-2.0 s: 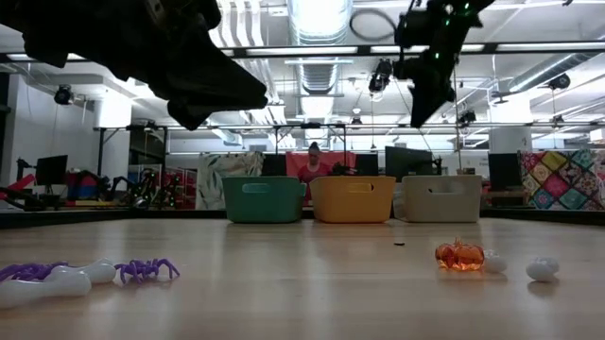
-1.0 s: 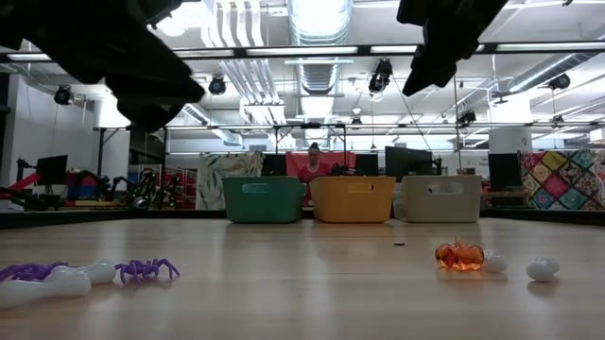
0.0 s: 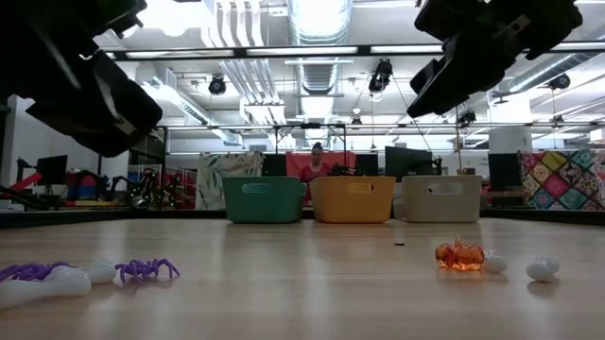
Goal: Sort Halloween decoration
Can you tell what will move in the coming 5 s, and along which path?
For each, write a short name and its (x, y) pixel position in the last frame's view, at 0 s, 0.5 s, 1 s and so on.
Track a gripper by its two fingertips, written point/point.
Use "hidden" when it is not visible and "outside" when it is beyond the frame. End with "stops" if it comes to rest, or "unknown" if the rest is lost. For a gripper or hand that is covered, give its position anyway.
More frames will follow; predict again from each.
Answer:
purple toy spider: (29, 273) (29, 273) (29, 273) (49, 270) (71, 266) (81, 249) (135, 209) (193, 170) (276, 219) (315, 238) (319, 238)
robot's left gripper: (96, 117)/(68, 97) (107, 162)/(9, 128) (93, 261)/outside (77, 280)/(0, 287) (62, 286)/(32, 290) (46, 268)/(28, 269) (134, 198)/(126, 198) (185, 166)/(180, 167) (192, 158)/(188, 159) (190, 162)/(186, 163) (239, 172)/(236, 174)
robot's right gripper: (416, 108)/(411, 111) (417, 112)/(413, 116) (417, 112)/(413, 116) (417, 113)/(413, 116) (417, 113)/(413, 116) (417, 113)/(414, 116) (411, 106)/(409, 112) (344, 125)/(343, 142) (250, 143)/(250, 167) (274, 196)/(273, 206) (346, 199)/(342, 207)

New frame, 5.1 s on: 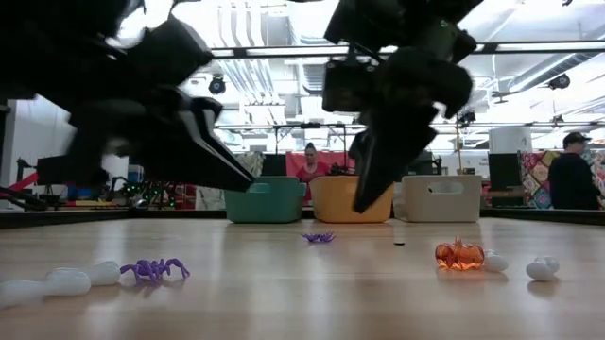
purple toy spider: (319, 238) (319, 238) (315, 237) (312, 238) (315, 238) (315, 238) (310, 237) (293, 238) stops
robot's left gripper: (248, 181)/(246, 183) (307, 201)/(306, 203) (311, 234)/(311, 237) (308, 207)/(308, 209) (299, 235)/(298, 238) (298, 237)/(298, 239) (298, 234)/(297, 236) (277, 211)/(276, 213) (280, 219)/(279, 221) (280, 243)/(280, 245) (280, 243)/(280, 245)
robot's right gripper: (364, 199)/(358, 206) (370, 219)/(367, 227) (343, 210)/(344, 219) (330, 234)/(332, 240) (322, 227)/(325, 235) (320, 232)/(323, 238) (316, 235)/(316, 235) (316, 215)/(316, 216) (326, 220)/(326, 220) (315, 205)/(321, 216) (306, 218)/(316, 231)

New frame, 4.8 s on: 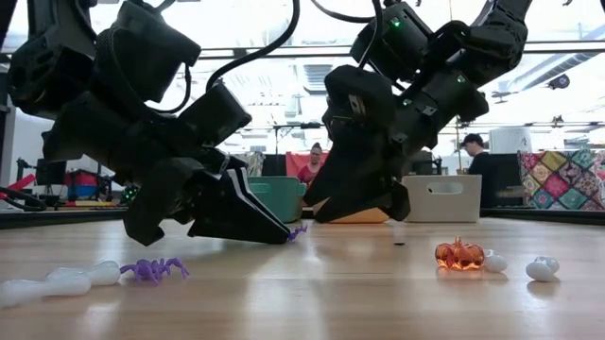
purple toy spider: (293, 234) (298, 236) (303, 238) (303, 239) (301, 239) (299, 239) (297, 240) (298, 225) (331, 187) hidden hidden
robot's left gripper: (280, 243)/(279, 245) (281, 242)/(280, 245) (281, 241)/(281, 244) (281, 241)/(281, 244) (281, 241)/(281, 244) (282, 241)/(281, 243) (282, 240)/(282, 242) (266, 224)/(265, 226) (243, 168)/(243, 168) stops
robot's right gripper: (310, 201)/(318, 216) (298, 221)/(307, 234) (308, 232)/(316, 243) (318, 245)/(326, 256) (305, 258)/(312, 268) (300, 254)/(306, 262) (302, 257)/(302, 258) (302, 224)/(302, 224) (318, 187)/(318, 187) (412, 142)/(412, 142) (433, 186)/(433, 186)

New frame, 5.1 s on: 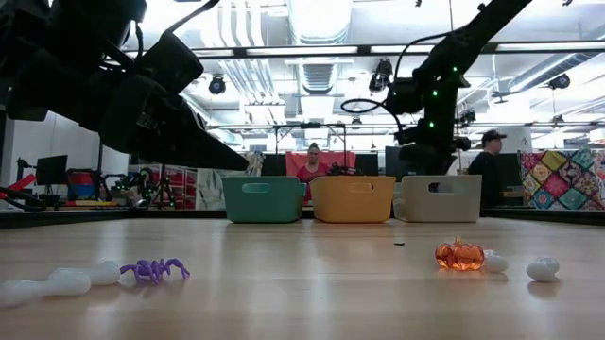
robot's left gripper: (244, 164)/(244, 164) (244, 164)/(244, 164) (249, 157)/(249, 156) (292, 78)/(290, 74) (294, 42)/(283, 17) (398, 108)/(405, 82) (448, 209)/(474, 215) (450, 230)/(474, 239) (458, 246)/(481, 256) (463, 249)/(473, 253) (449, 232)/(455, 234)
robot's right gripper: (432, 189)/(432, 189) (426, 189)/(430, 187) (418, 154)/(424, 154) (424, 91)/(427, 97) (481, 24)/(472, 41) (492, 26)/(480, 43) (487, 24)/(475, 41) stops

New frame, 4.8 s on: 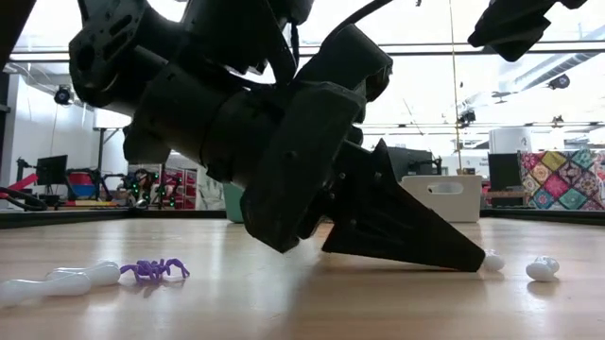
robot's left gripper: (458, 243)/(464, 246) (428, 186)/(432, 188) (369, 122)/(370, 123) (329, 145)/(332, 145) (329, 133)/(332, 132) (321, 126)/(324, 126) (340, 142)/(342, 142) (337, 189)/(338, 190) (327, 204)/(328, 204) (330, 201)/(332, 201) (333, 180)/(337, 180)
robot's right gripper: (487, 24)/(475, 41) (480, 25)/(470, 42) (439, 51)/(435, 61) (406, 85)/(406, 88) (400, 95)/(403, 98) (401, 95)/(404, 99) (403, 99)/(406, 103) (408, 106)/(410, 109) stops

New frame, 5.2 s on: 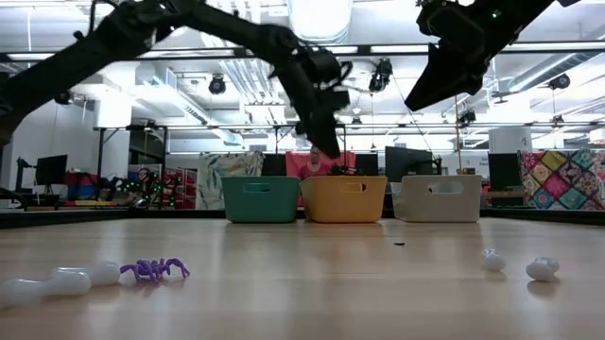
white toy bone: hidden hidden hidden hidden hidden hidden hidden (601, 246) (457, 160) (344, 114) (287, 104)
robot's left gripper: (333, 157)/(337, 155) (327, 116)/(328, 113) (311, 87)/(313, 82) (287, 57)/(288, 50) (283, 51)/(283, 41) (282, 43)/(282, 32) (282, 41)/(282, 31) (282, 42)/(282, 32) (284, 38)/(284, 27) (264, 41)/(263, 31) (231, 52)/(231, 43)
robot's right gripper: (408, 106)/(411, 110) (414, 102)/(417, 109) (447, 102)/(449, 117) (560, 180)/(559, 185) outside outside outside outside (464, 152)/(464, 152) (309, 106)/(309, 106) (289, 93)/(289, 93)

